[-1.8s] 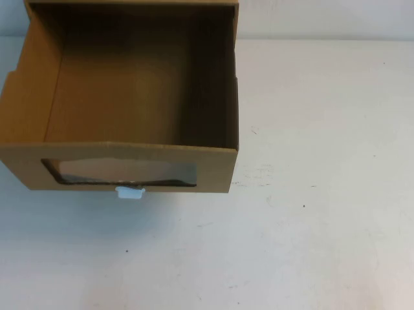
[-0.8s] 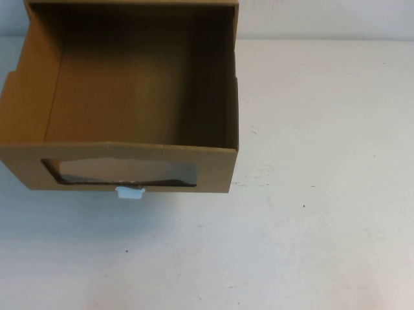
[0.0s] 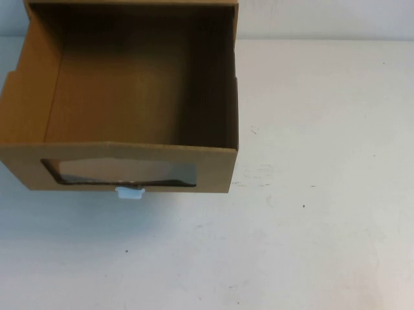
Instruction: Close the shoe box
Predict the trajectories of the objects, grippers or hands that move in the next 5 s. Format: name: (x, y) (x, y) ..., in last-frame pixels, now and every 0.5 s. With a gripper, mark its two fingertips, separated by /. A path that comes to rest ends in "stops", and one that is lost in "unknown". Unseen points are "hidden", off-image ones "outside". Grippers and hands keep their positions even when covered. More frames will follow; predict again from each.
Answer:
right gripper: outside outside outside outside outside outside (327, 248)/(332, 230) (180, 241)/(194, 197) (108, 226)/(130, 169) (92, 211)/(118, 157) (96, 187)/(121, 140)

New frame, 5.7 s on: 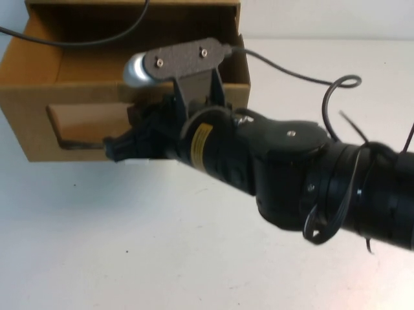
brown cardboard shoe box drawer: (127, 83) (128, 81) (130, 78) (131, 68) (133, 62) (133, 61) (133, 57) (134, 53) (136, 55) (136, 53) (135, 50)
right gripper: (109, 149)/(131, 115) (107, 143)/(127, 110) (106, 136)/(123, 105) (108, 105)/(126, 77) (107, 60)/(125, 35) (99, 51)/(108, 27) (106, 52)/(114, 30) (115, 53)/(125, 33) (116, 51)/(130, 30) (108, 34)/(126, 24) (98, 12)/(120, 17)

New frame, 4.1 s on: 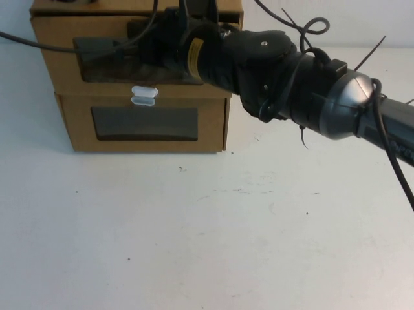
brown cardboard shoe box drawer: (136, 55) (136, 52) (135, 50) (134, 47) (134, 45) stops
left gripper: (65, 1)/(92, 1) outside outside outside outside outside outside (3, 263)/(0, 273) stops
right gripper: (116, 51)/(131, 29) (106, 29)/(125, 23) (96, 8)/(118, 16) (165, 72)/(166, 61) (235, 137)/(213, 107) (279, 170)/(248, 130) (286, 157)/(265, 121) (293, 144)/(282, 112) outside outside outside

